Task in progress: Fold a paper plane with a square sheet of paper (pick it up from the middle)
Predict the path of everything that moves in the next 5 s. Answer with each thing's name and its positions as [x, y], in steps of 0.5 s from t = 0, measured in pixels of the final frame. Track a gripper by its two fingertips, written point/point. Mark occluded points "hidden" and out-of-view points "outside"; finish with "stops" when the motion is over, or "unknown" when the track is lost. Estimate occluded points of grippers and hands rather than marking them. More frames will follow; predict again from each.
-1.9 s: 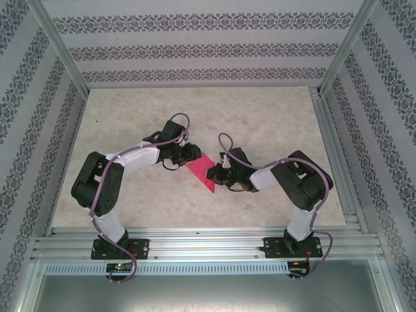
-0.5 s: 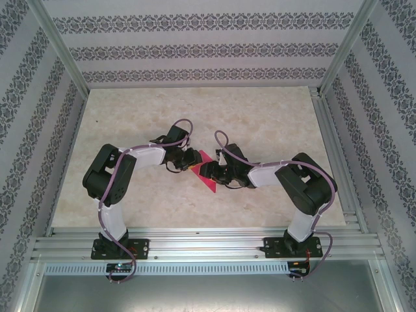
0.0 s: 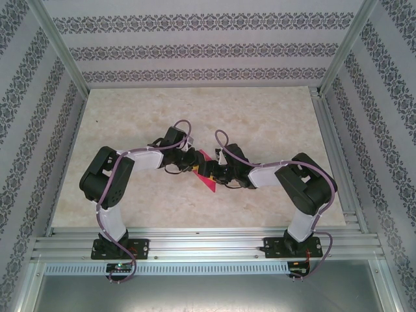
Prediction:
robot's left gripper: [202, 166]/[205, 164] [203, 166]/[206, 164] [202, 165]/[205, 162] [199, 167]/[203, 164] [198, 174]/[201, 171] [200, 174]/[203, 171] [199, 176]/[202, 173] stops
robot's right gripper: [197, 173]/[206, 177] [197, 172]/[206, 177] [194, 171]/[206, 177] [193, 169]/[204, 175] [194, 168]/[204, 174] [195, 168]/[204, 174] [194, 168]/[204, 174] [194, 168]/[205, 174] [194, 168]/[206, 176] [197, 166]/[209, 174] [209, 172]/[220, 178]

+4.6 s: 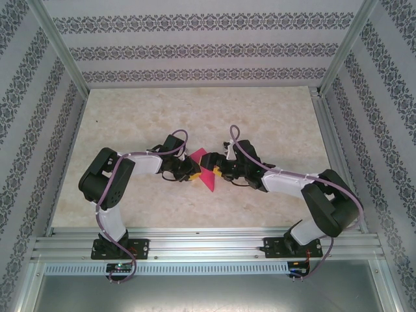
robot's right gripper: [199, 164]/[212, 172] [210, 174]/[220, 179] [208, 174]/[213, 176] [202, 175]/[210, 178] [203, 177]/[213, 181] [200, 178]/[210, 182] [199, 177]/[208, 182] [200, 174]/[208, 181] stops

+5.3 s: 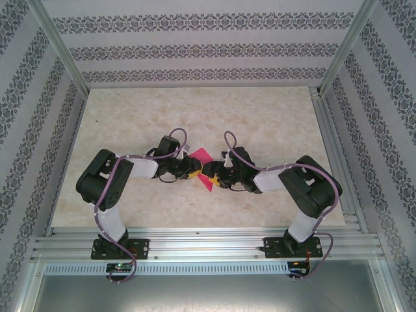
robot's right gripper: [200, 173]/[208, 180] [199, 173]/[208, 180] [197, 169]/[207, 180] [197, 168]/[207, 179] [197, 168]/[206, 179] [196, 167]/[206, 179] [195, 168]/[206, 179] [198, 172]/[209, 180] [192, 174]/[206, 182] [194, 177]/[208, 185] [192, 180]/[208, 187]

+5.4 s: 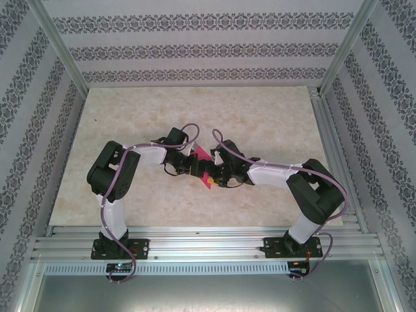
robot's right gripper: [191, 175]/[207, 182] [191, 165]/[205, 173] [195, 164]/[206, 173] [200, 156]/[210, 167] [208, 155]/[211, 161] [207, 164]/[207, 164] [209, 171]/[209, 171] [208, 161]/[208, 161] [210, 161]/[210, 162] [207, 169]/[208, 170] [205, 178]/[205, 179]

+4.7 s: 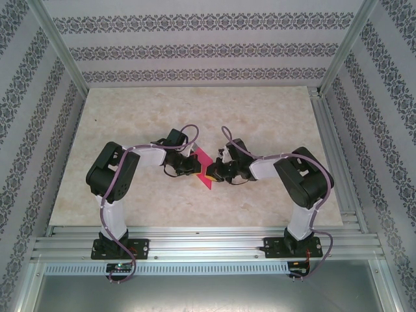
robot's right gripper: [205, 175]/[205, 176] [205, 179]/[206, 180] [205, 187]/[206, 187] [205, 186]/[206, 187] [206, 187]/[207, 188] [206, 181]/[207, 182] [207, 164]/[209, 165] [206, 165]/[207, 166] [206, 157]/[207, 158] [204, 162]/[206, 163] [205, 155]/[207, 156]

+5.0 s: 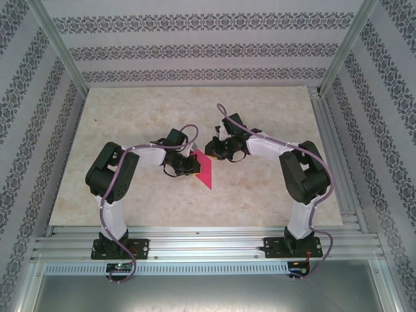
robot's left gripper: [200, 173]/[200, 173] [200, 173]/[200, 173] [200, 173]/[200, 173] [199, 173]/[200, 173] [194, 170]/[202, 168] [184, 158]/[193, 155] [182, 160]/[188, 158] [186, 160]/[190, 158] [186, 160]/[191, 158] [195, 165]/[199, 163] [195, 174]/[198, 172]
robot's right gripper: [205, 155]/[207, 156] [206, 163]/[208, 164] [206, 169]/[208, 170] [205, 177]/[209, 178] [205, 182]/[207, 183] [199, 181]/[201, 182] [206, 177]/[210, 178] [195, 184]/[196, 184] [194, 179]/[199, 181] [207, 166]/[212, 169] [204, 168]/[210, 170]

